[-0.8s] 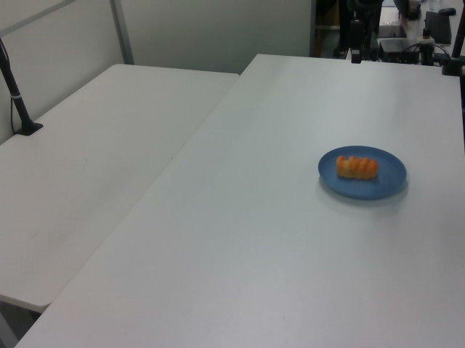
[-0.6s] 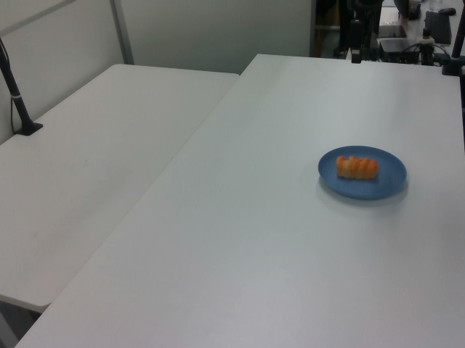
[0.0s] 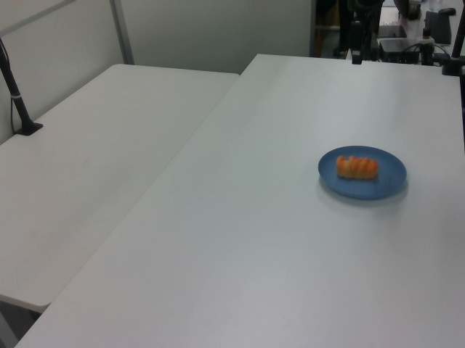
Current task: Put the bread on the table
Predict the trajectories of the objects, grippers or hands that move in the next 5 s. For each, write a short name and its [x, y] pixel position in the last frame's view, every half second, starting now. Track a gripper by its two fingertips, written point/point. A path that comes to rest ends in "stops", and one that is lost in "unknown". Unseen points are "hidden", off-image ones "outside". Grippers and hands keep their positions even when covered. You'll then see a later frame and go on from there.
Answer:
orange bread roll: [357, 167] [357, 167] [357, 167] [357, 167] [357, 169] [357, 170] [360, 165] [366, 135] [363, 91] [358, 104] [355, 158]
gripper: [367, 51]/[358, 66] [376, 82]/[370, 98] [371, 124]/[366, 142] [362, 146]/[357, 165] [358, 159]/[354, 177] [358, 165]/[355, 176] [359, 167]/[358, 173] [367, 138]/[366, 144] [362, 91]/[360, 96] [357, 101]/[355, 107] [355, 157]/[353, 165]

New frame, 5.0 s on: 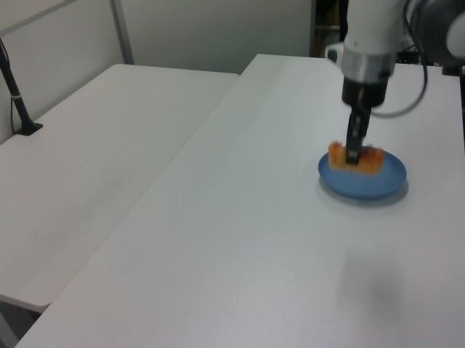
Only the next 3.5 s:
orange bread roll: [355, 158] [361, 236] [366, 290] [362, 314] [360, 318] stops
gripper: [355, 158]/[353, 165] [358, 231]/[356, 239] [369, 291]/[368, 302] [361, 312]/[358, 326] [363, 299]/[356, 333] [362, 277]/[354, 314] [359, 194]/[352, 225] [352, 102]/[346, 122]

